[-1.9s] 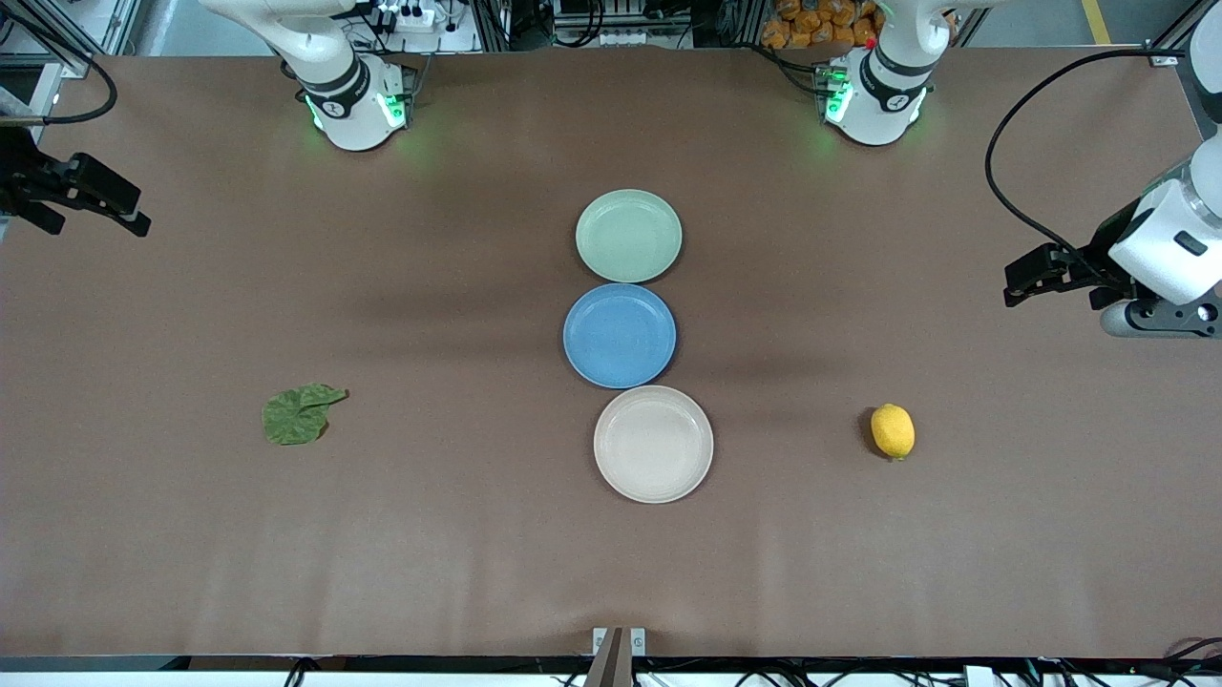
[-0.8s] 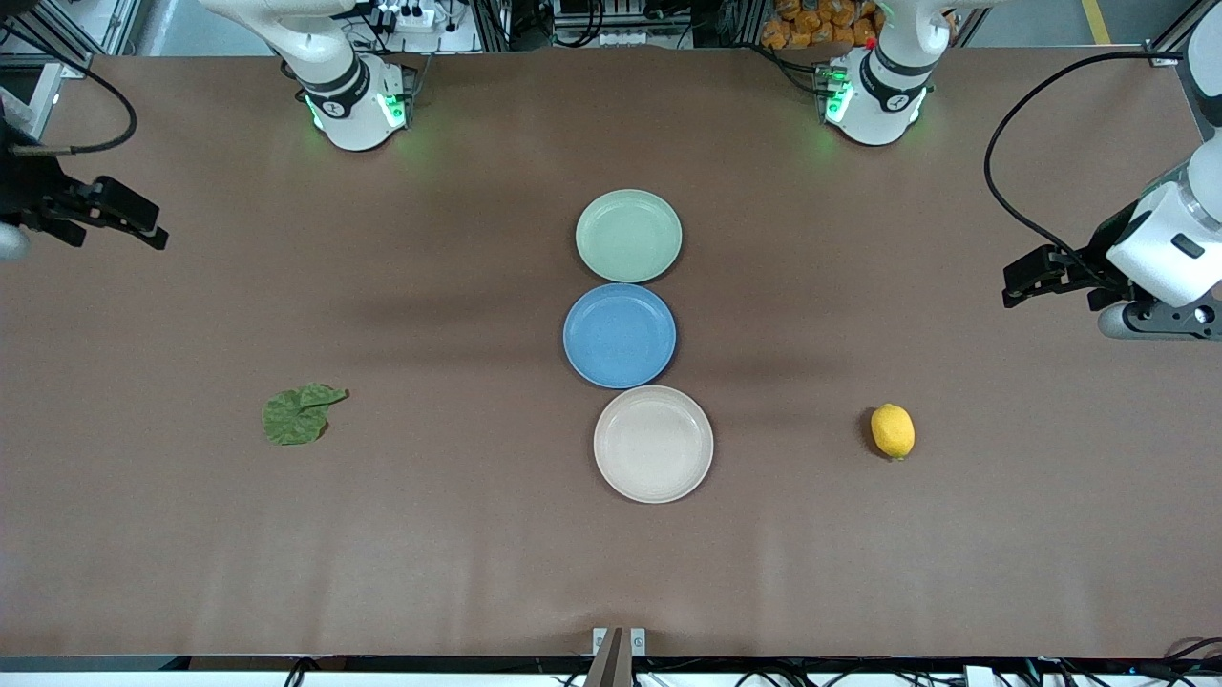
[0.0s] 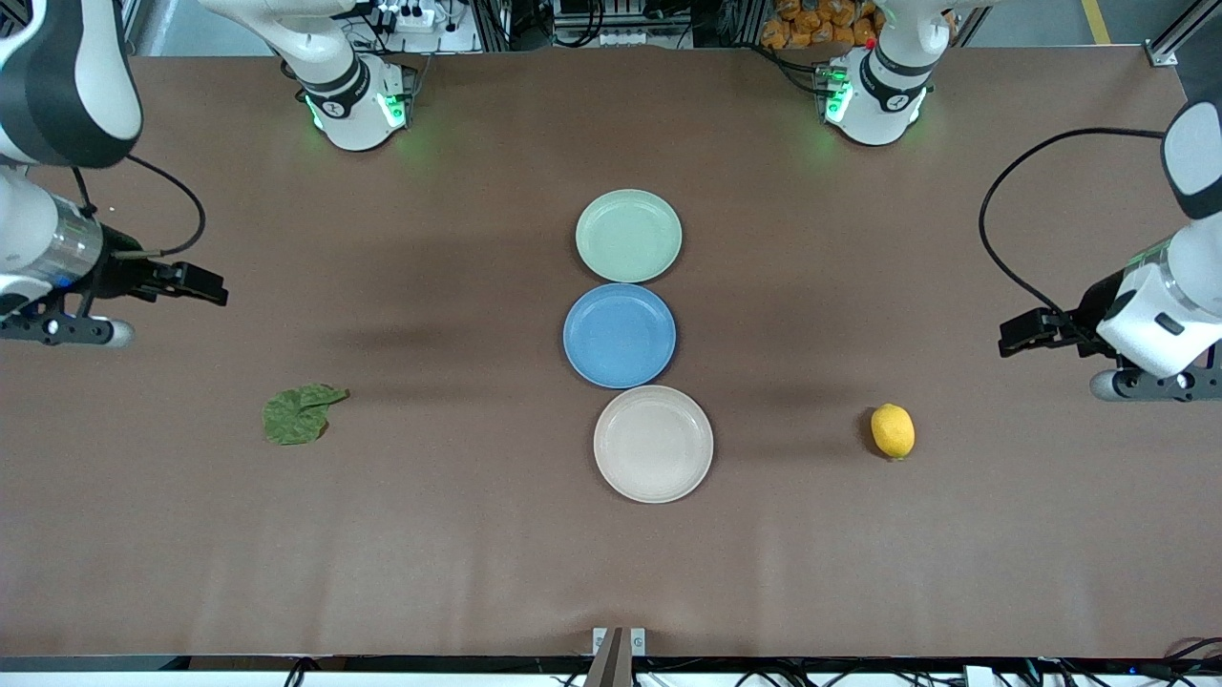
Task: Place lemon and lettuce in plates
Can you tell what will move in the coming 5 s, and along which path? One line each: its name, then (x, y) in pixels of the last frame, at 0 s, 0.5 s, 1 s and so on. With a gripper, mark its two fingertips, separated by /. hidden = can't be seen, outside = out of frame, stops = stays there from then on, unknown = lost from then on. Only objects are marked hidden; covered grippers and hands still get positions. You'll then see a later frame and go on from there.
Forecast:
yellow lemon: (892, 431) (892, 431) (892, 431) (892, 431) (892, 431) (892, 431) (892, 431) (892, 431) (894, 431) (866, 430) (838, 430)
robot's left gripper: (1004, 350)/(1076, 349) (964, 391)/(1029, 391) (917, 405)/(975, 405) (890, 421)/(942, 422) (877, 429)/(927, 429) (866, 433)/(914, 433) (862, 434)/(909, 435) (862, 435)/(909, 436) (870, 440)/(900, 440) (854, 431)/(886, 433) (824, 438)/(857, 440)
robot's right gripper: (159, 295)/(223, 298) (179, 334)/(240, 336) (208, 364)/(264, 363) (235, 383)/(289, 373) (264, 399)/(314, 382) (280, 398)/(327, 379) (281, 402)/(327, 385) (279, 409)/(326, 391) (278, 410)/(324, 393) (291, 408)/(314, 399) (301, 406)/(303, 405)

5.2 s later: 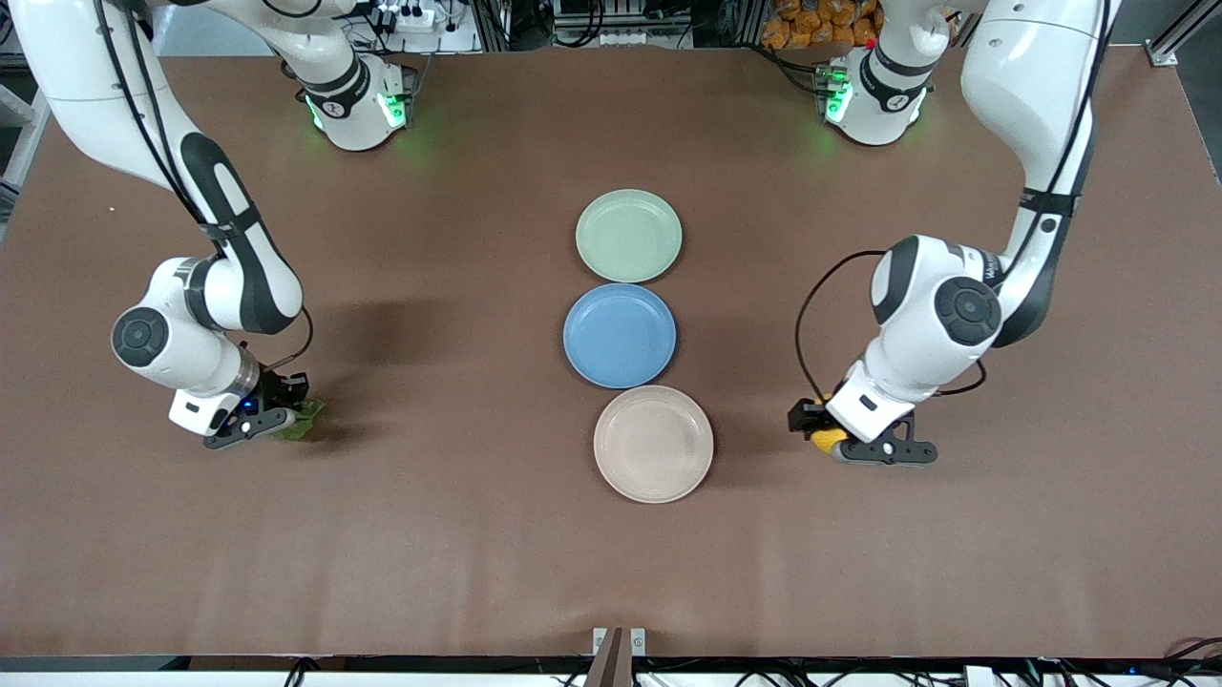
yellow lemon: (829, 429) (744, 439) (698, 439) (679, 439) (669, 439) stops
green lettuce leaf: (288, 416) (313, 403) (355, 383) (406, 357) (461, 329) (527, 290) (585, 259) (616, 243) (628, 250) stops
robot's left gripper: (802, 437)/(836, 439) (712, 448)/(745, 446) (667, 450)/(697, 448) (647, 445)/(676, 444) (646, 445)/(676, 443) (641, 445)/(688, 442) (650, 451)/(698, 447) (703, 441)/(755, 438) (790, 433)/(842, 436) (867, 431)/(921, 437) (903, 424)/(961, 429)
robot's right gripper: (295, 408)/(297, 407) (315, 391)/(317, 391) (369, 369)/(371, 368) (404, 351)/(407, 351) (467, 319)/(469, 319) (534, 279)/(537, 279) (589, 251)/(591, 251) (617, 224)/(622, 225) (601, 214)/(640, 226) (569, 250)/(617, 265) (502, 308)/(551, 323)

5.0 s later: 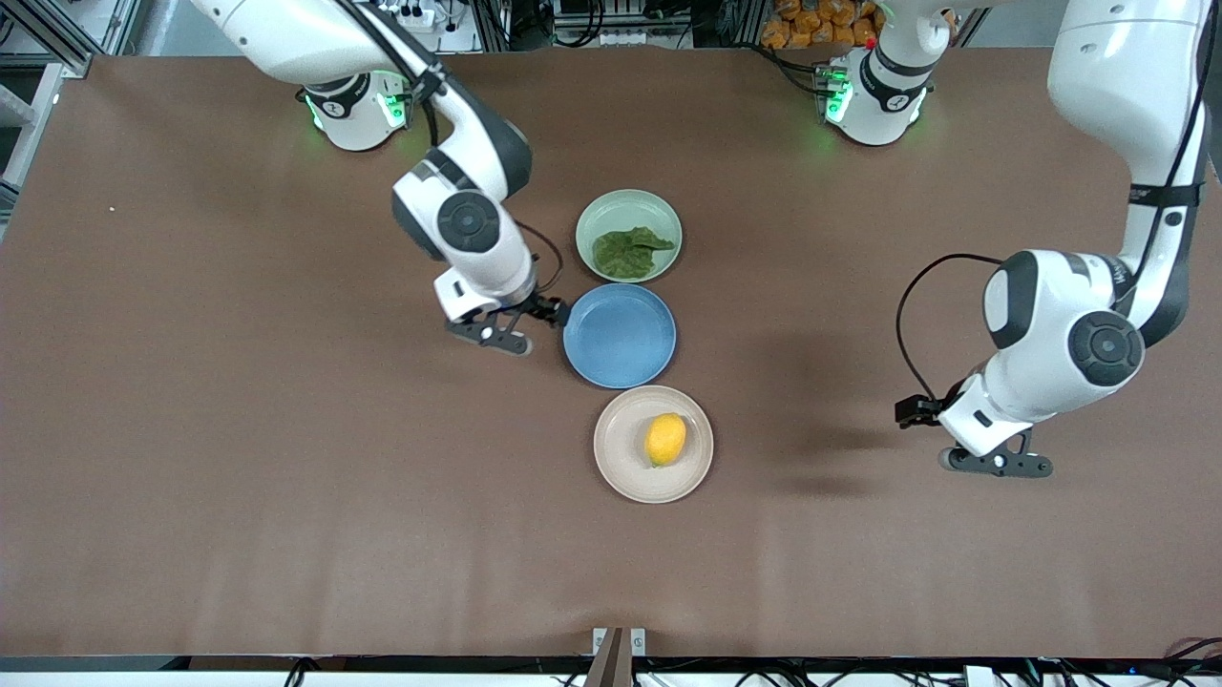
robot's left gripper: (901, 425)/(959, 430) (932, 399)/(994, 404) (955, 366)/(1022, 370) (974, 339)/(1046, 344) (988, 312)/(1062, 318) (999, 297)/(1075, 302) (1000, 292)/(1077, 297) (1001, 291)/(1078, 297) (1005, 292)/(1082, 298) (1009, 293)/(1087, 298) (1017, 295)/(1095, 299)
robot's right gripper: (506, 305)/(555, 320) (431, 348)/(480, 365) (410, 358)/(461, 373) (374, 371)/(425, 385) (302, 383)/(356, 392) (260, 372)/(315, 378) (235, 325)/(294, 331) (208, 314)/(266, 318) (73, 279)/(153, 279) (54, 248)/(135, 248) (52, 245)/(133, 245)

